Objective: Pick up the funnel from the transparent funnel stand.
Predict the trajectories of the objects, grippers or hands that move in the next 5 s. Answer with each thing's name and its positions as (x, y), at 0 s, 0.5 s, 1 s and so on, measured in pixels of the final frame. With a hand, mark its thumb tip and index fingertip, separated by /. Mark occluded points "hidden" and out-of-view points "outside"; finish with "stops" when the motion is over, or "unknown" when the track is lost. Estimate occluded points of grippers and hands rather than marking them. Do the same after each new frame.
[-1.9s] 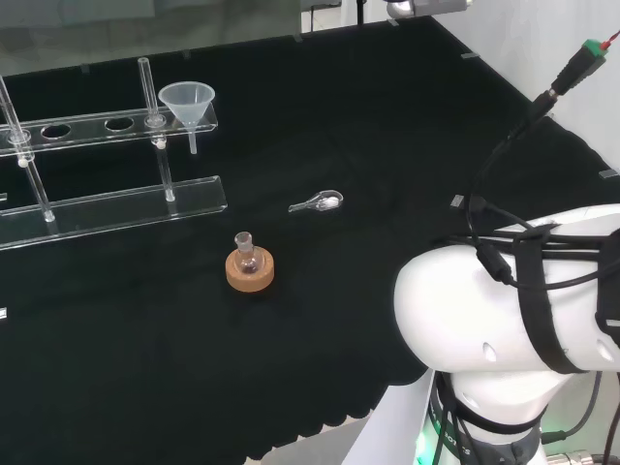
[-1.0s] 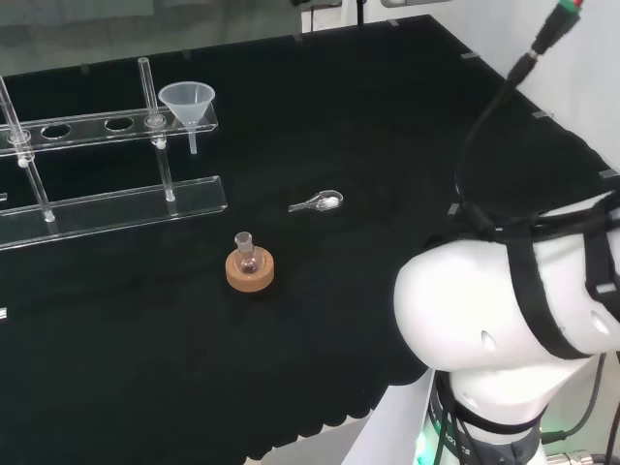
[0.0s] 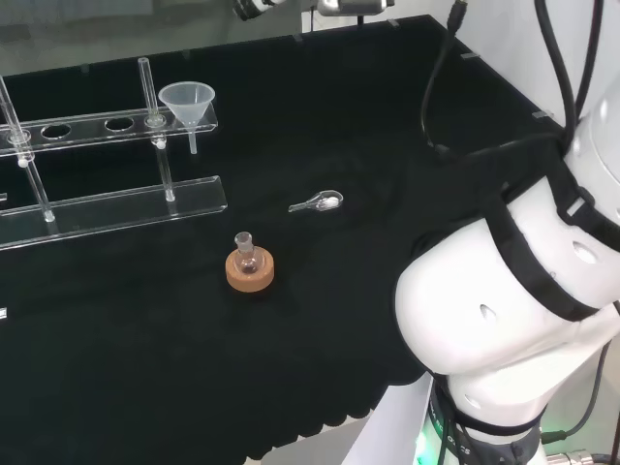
robot hand: (239, 12)/(251, 0) (207, 25)/(218, 0) (174, 43)/(185, 0) (153, 65)/(164, 1) (149, 88)/(161, 20) (143, 99)/(157, 35) (152, 113)/(167, 51) (153, 119)/(167, 60) (144, 116)/(160, 59) (141, 115)/(157, 60) (142, 118)/(158, 64)

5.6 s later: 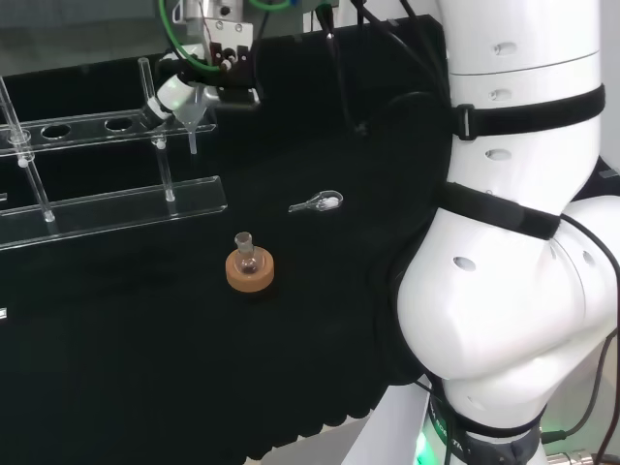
translucent plastic funnel: (188, 107) (188, 109) (188, 112) (191, 110) (195, 109) (194, 98) (192, 80) (194, 61) (186, 47) (179, 28) (191, 18)
robot hand: (144, 121)/(159, 70) (150, 122)/(164, 75) (156, 122)/(169, 80) (173, 119)/(185, 80) (183, 118)/(195, 79) (180, 111)/(193, 69) (174, 97)/(189, 52) (174, 79)/(191, 34) (167, 65)/(184, 19) (160, 49)/(177, 5) (176, 42)/(190, 0)

